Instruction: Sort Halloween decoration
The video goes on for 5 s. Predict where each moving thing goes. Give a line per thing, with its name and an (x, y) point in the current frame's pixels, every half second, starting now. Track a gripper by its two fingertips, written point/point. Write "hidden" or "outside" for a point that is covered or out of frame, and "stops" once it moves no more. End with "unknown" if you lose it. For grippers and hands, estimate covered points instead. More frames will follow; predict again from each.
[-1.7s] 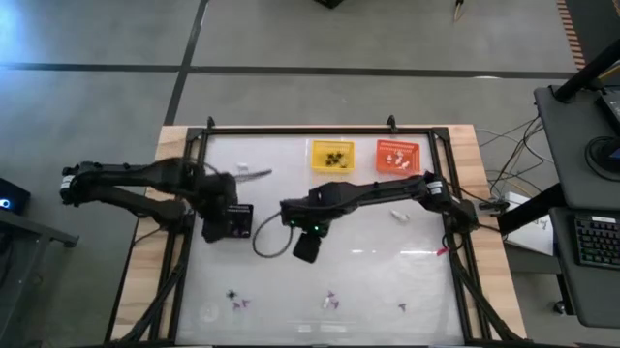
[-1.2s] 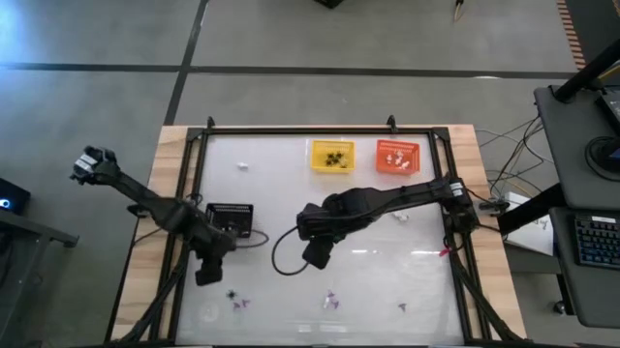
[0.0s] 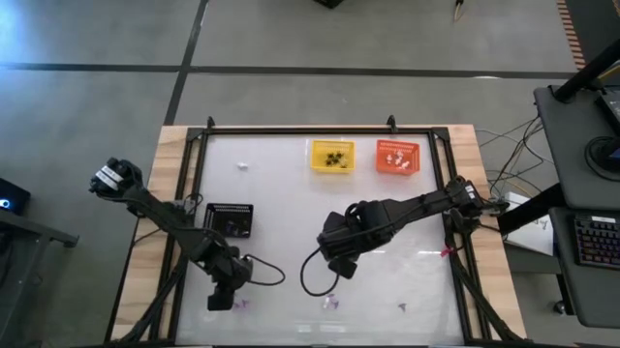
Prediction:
black toy spider: hidden hidden (232, 294) hidden hidden hidden hidden (260, 258) (282, 217) (303, 176) hidden
robot's left gripper: (233, 290)/(232, 295) (232, 289)/(231, 295) (232, 289)/(231, 295) (230, 290)/(230, 295) (227, 296)/(227, 297) (223, 299)/(223, 299) (230, 296)/(230, 296) (261, 255)/(261, 255) (287, 204)/(287, 204) (301, 171)/(301, 171) (314, 156)/(314, 156)
robot's right gripper: (347, 245)/(350, 238) (348, 249)/(352, 242) (348, 250)/(351, 243) (347, 251)/(350, 243) (346, 249)/(350, 241) (345, 247)/(349, 240) (345, 245)/(349, 238) (344, 233)/(349, 226) (340, 214)/(346, 208) (342, 181)/(346, 177) (346, 163)/(350, 158)

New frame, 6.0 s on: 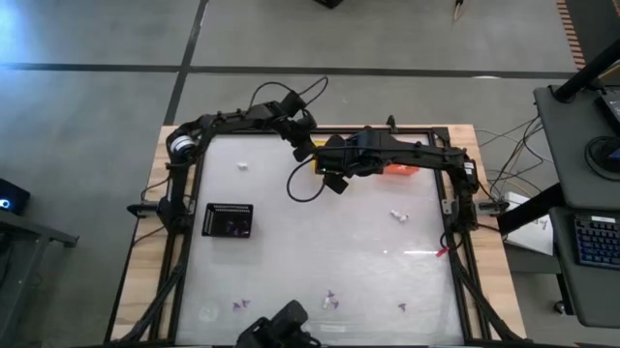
robot's left gripper: (319, 152)/(319, 153) (308, 152)/(309, 155) (290, 124)/(289, 129) (279, 116)/(278, 121) (278, 121)/(277, 125) (277, 130)/(276, 134) stops
robot's right gripper: (348, 160)/(351, 156) (348, 163)/(352, 160) (356, 187)/(361, 184) (379, 209)/(384, 207) (387, 212)/(392, 210) (401, 211)/(405, 209) (398, 216)/(402, 214) (396, 215)/(399, 213) (396, 217)/(398, 216) (388, 209)/(388, 209) (386, 174)/(386, 174)

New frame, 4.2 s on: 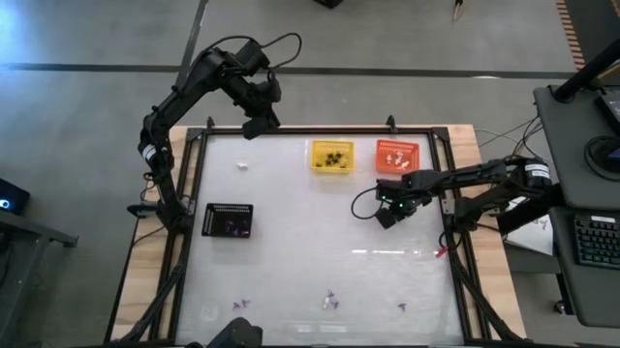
robot's left gripper: (279, 127)/(278, 131) (277, 128)/(277, 133) (276, 130)/(275, 134) (275, 130)/(275, 134) (270, 127)/(269, 131) (252, 138)/(252, 142) (238, 157)/(237, 162) stops
robot's right gripper: (396, 216)/(396, 216) (384, 197)/(384, 197) (389, 159)/(389, 159) (394, 152)/(399, 150) (391, 162)/(399, 159) (390, 198)/(398, 194) (388, 251)/(398, 249) (394, 297)/(404, 297) (397, 309)/(407, 308) (398, 304)/(407, 301) (400, 307)/(406, 300)

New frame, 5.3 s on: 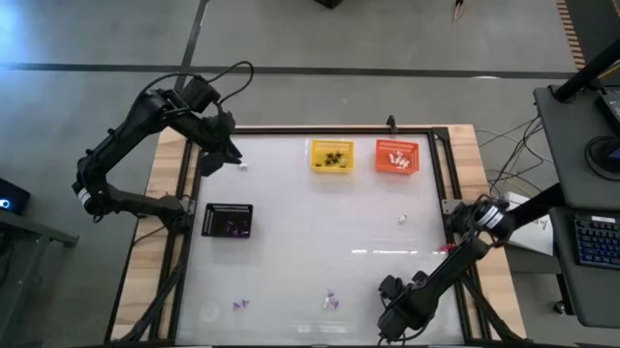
purple toy bat: hidden hidden hidden hidden hidden hidden hidden (263, 198) (247, 206) (241, 216) (240, 220)
robot's right gripper: (404, 308)/(409, 301) (406, 307)/(408, 304) (407, 306)/(407, 306) (392, 302)/(392, 302) (355, 277)/(355, 277) (316, 246)/(316, 246) (283, 212)/(283, 212) (269, 197)/(269, 197) (248, 203)/(248, 203) (242, 211)/(242, 211) (243, 215)/(244, 214)

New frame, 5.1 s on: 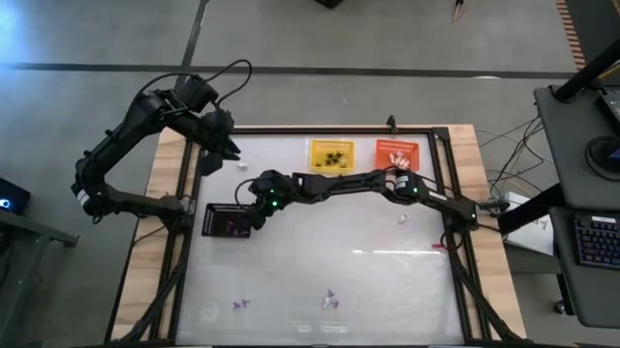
robot's left gripper: (239, 154)/(239, 159) (237, 156)/(237, 161) (230, 164)/(229, 169) (229, 165)/(229, 169) (229, 165)/(228, 169) stops
robot's right gripper: (243, 215)/(244, 214) (254, 215)/(257, 212) (291, 237)/(294, 232) (313, 253)/(317, 248) (331, 286)/(334, 280) (320, 306)/(325, 301) (323, 301)/(329, 298) (327, 305)/(333, 302) (332, 305)/(332, 305) (328, 301)/(328, 301) (329, 280)/(329, 280)

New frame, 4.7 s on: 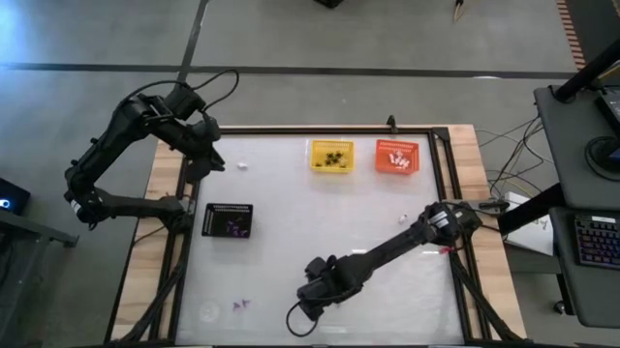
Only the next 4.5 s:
robot's right gripper: (326, 294)/(326, 294) (338, 272)/(338, 272) (342, 268)/(342, 268) (340, 278)/(345, 276) (339, 276)/(348, 274) (337, 272)/(344, 270) (340, 274)/(341, 274) (357, 253)/(357, 253) (377, 199)/(377, 199) (395, 166)/(395, 166)

